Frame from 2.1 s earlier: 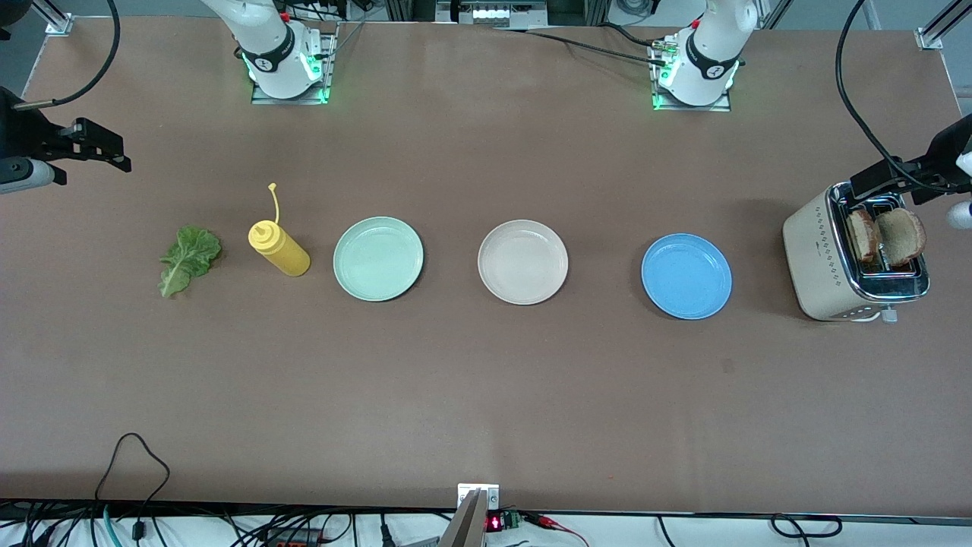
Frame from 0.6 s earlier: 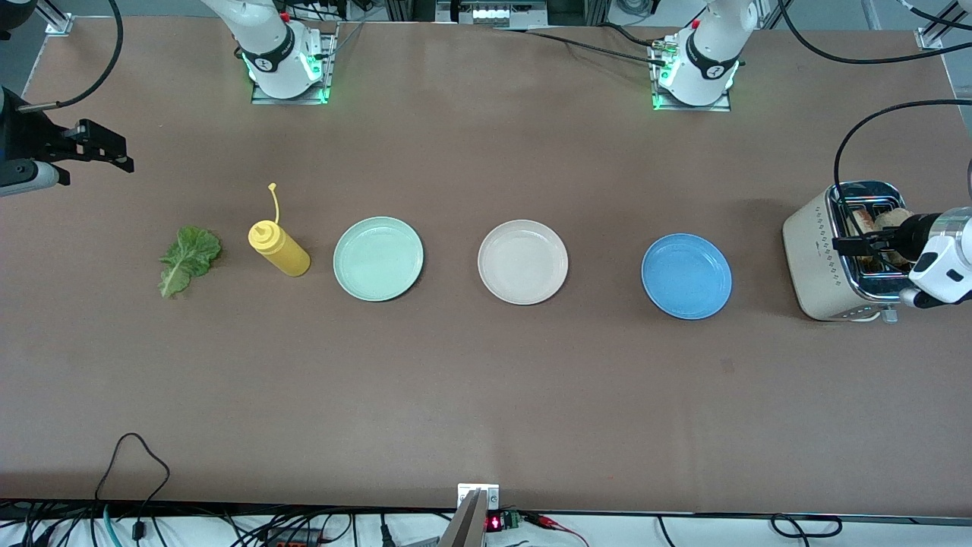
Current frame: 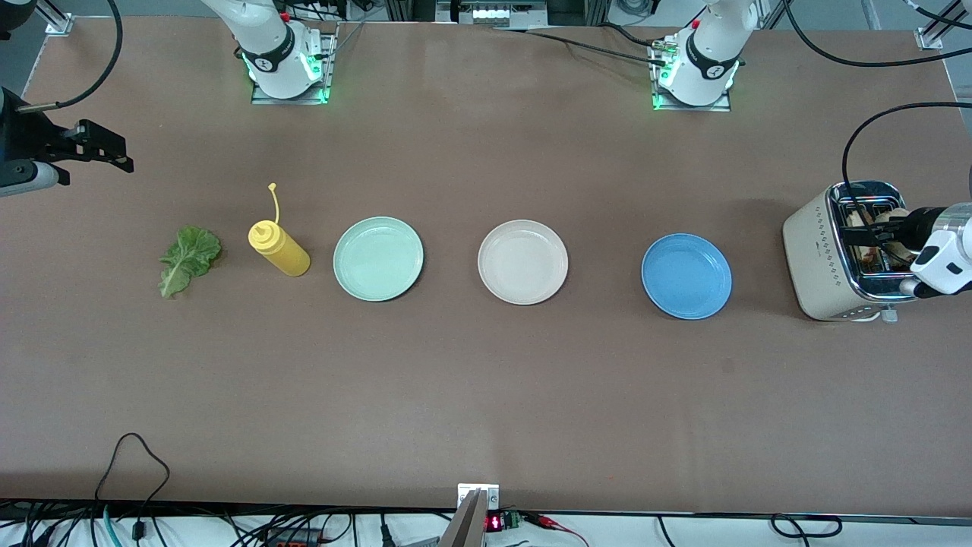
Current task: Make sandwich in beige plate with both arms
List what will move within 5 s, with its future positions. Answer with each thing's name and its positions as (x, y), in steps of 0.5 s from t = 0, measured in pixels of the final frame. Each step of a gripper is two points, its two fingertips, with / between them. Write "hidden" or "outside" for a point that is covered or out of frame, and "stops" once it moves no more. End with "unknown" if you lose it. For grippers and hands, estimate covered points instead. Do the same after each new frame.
white bread slice: (861, 237) (861, 237) (861, 237) (865, 240) (811, 236) (744, 232) (619, 244) (546, 250) (527, 247) stops
robot's left gripper: (842, 232)/(888, 223) (841, 233)/(882, 226) (856, 235)/(877, 231) (871, 235)/(874, 234) (919, 200)/(923, 200) (786, 207)/(789, 208) (630, 233)/(632, 233) (557, 244)/(559, 244) (539, 239)/(541, 240) stops
robot's right gripper: (70, 179)/(128, 167) (69, 179)/(127, 168) (66, 179)/(124, 168) (62, 179)/(120, 169) (61, 179)/(119, 170) (60, 180)/(118, 170) (56, 179)/(114, 170) (62, 189)/(119, 179) (65, 191)/(122, 182) (78, 200)/(132, 191) (98, 199)/(148, 186)

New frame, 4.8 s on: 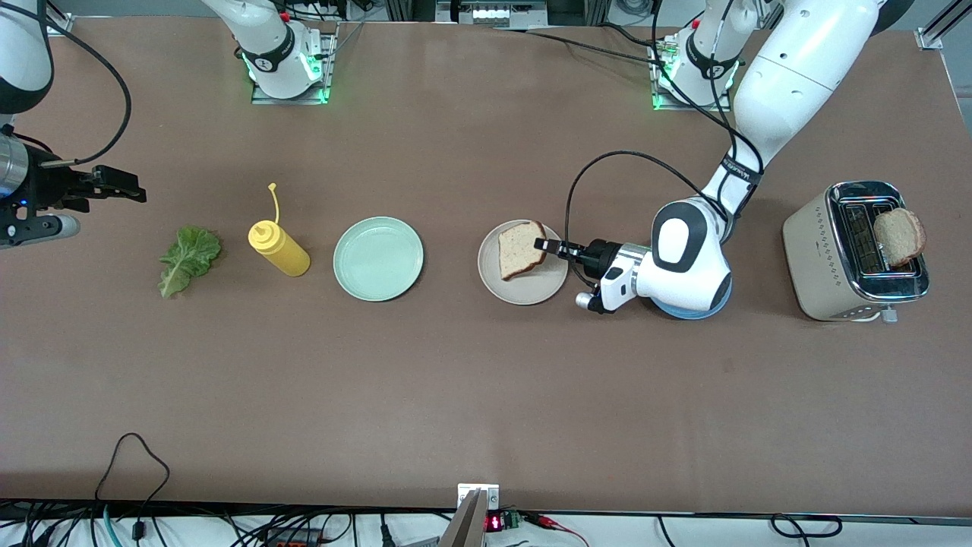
robot's left gripper: (534, 243)/(536, 243) (531, 244)/(543, 248) (542, 255)/(563, 260) (574, 274)/(595, 279) (610, 278)/(634, 287) (664, 272)/(693, 284) (745, 270)/(785, 283) (817, 252)/(876, 258) (829, 202)/(888, 203) (822, 192)/(881, 193) (820, 189)/(878, 189)
robot's right gripper: (90, 205)/(141, 196) (100, 201)/(145, 181) (129, 229)/(154, 191) (182, 245)/(195, 203) (211, 249)/(223, 209) (233, 250)/(245, 213) (256, 254)/(267, 217) (276, 261)/(285, 223) (279, 262)/(288, 224) (289, 261)/(294, 236) (289, 268)/(293, 246)

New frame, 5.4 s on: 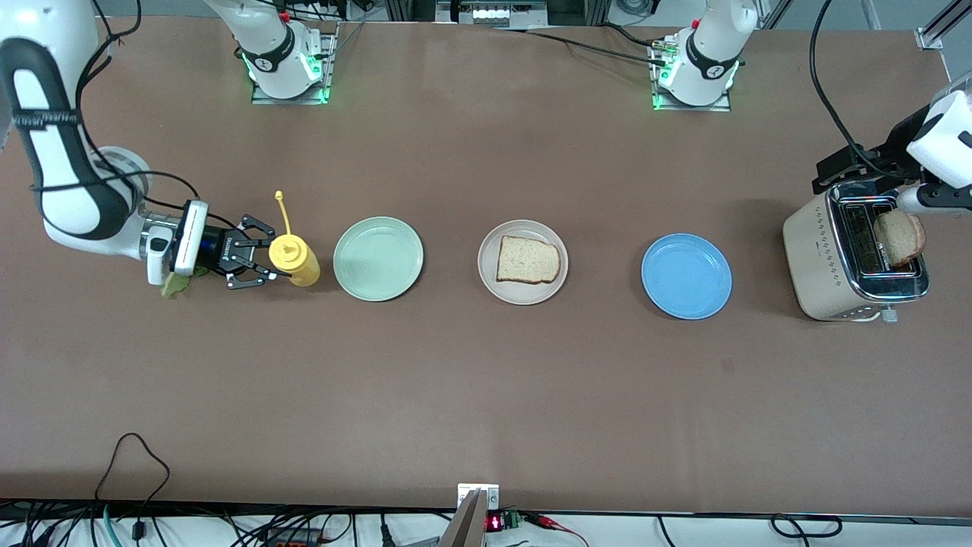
yellow squeeze bottle: (295, 260) (335, 248) (375, 236) (416, 227) (448, 227) (459, 236) (445, 241) (399, 248) (348, 253) (280, 249) (265, 248)
robot's right gripper: (292, 273)/(296, 251) (321, 267)/(326, 244) (352, 253)/(360, 231) (401, 231)/(409, 211) (435, 239)/(442, 219) (454, 239)/(460, 221) (450, 246)/(457, 228) (410, 261)/(421, 242) (318, 267)/(326, 245) (259, 262)/(262, 241) (256, 260)/(258, 241)

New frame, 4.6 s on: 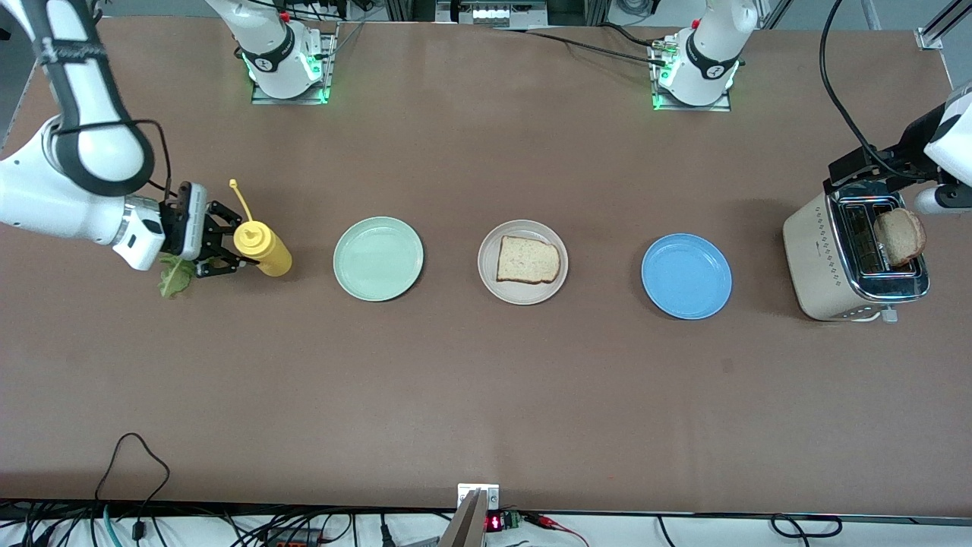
robot's right gripper: (255, 262)/(258, 240) (261, 259)/(263, 240) (265, 259)/(267, 240) (261, 266)/(265, 232) (256, 270)/(260, 232) (225, 266)/(232, 228) (170, 277)/(185, 237) (132, 291)/(161, 262) (122, 278)/(161, 273) (132, 274)/(171, 278) (138, 281)/(178, 284)

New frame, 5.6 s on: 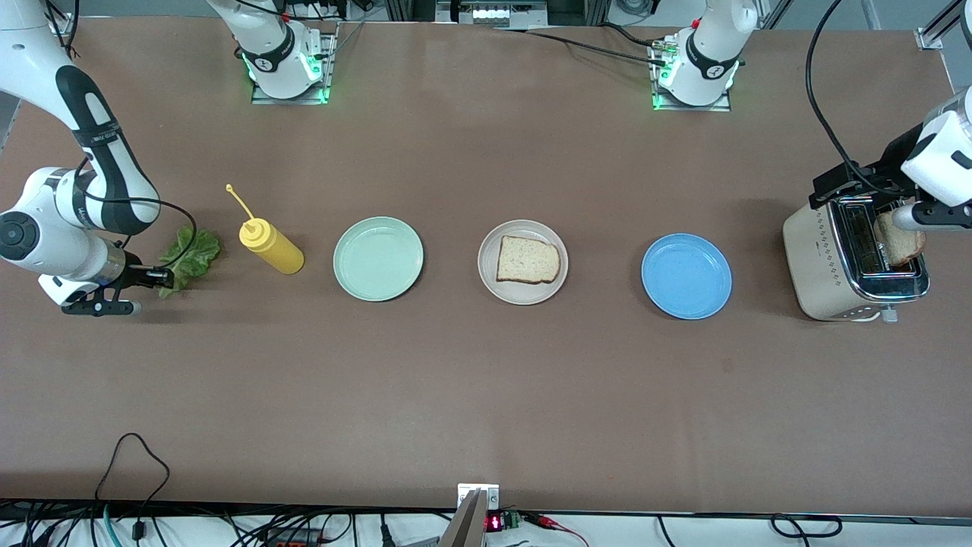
green lettuce leaf: (188, 258) (182, 255) (164, 254) (151, 214) (201, 205) (327, 225) (453, 245) (531, 252) (545, 247) (541, 260) (543, 261)
robot's right gripper: (149, 284)/(169, 284) (158, 284)/(160, 284) (141, 279)/(143, 279) (125, 240)/(127, 239) (176, 232)/(178, 232) (309, 243)/(310, 244) (422, 257)/(423, 259) (495, 255)/(495, 257) (512, 248)/(513, 250) (506, 263)/(506, 265) (507, 257)/(512, 275)

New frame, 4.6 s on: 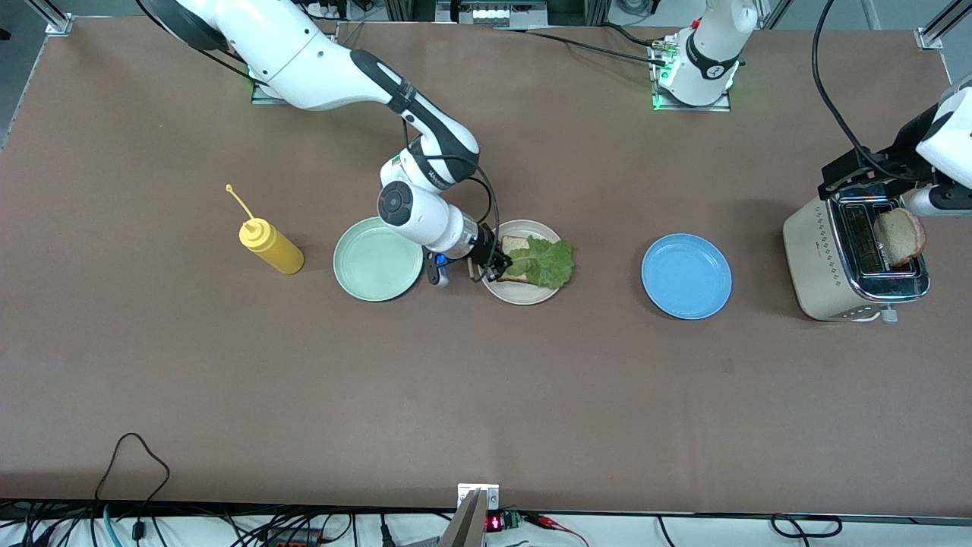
white bread slice: (898, 237) (898, 237) (898, 237) (898, 237) (898, 237) (897, 237) (898, 238) (902, 239) (903, 240) (861, 229) (791, 220)
robot's left gripper: (822, 195)/(883, 194) (820, 194)/(881, 193) (829, 195)/(889, 193) (833, 207)/(892, 204) (870, 234)/(919, 223) (909, 239)/(955, 233) (904, 236)/(943, 230) (895, 229)/(911, 227) (924, 228)/(929, 228) (950, 202)/(954, 203) (760, 208)/(763, 210)
robot's right gripper: (507, 263)/(507, 264) (505, 258)/(511, 279) (436, 257)/(455, 294) (274, 243)/(309, 266) (107, 235)/(162, 229) (44, 219)/(105, 215) (47, 219)/(107, 215) stops

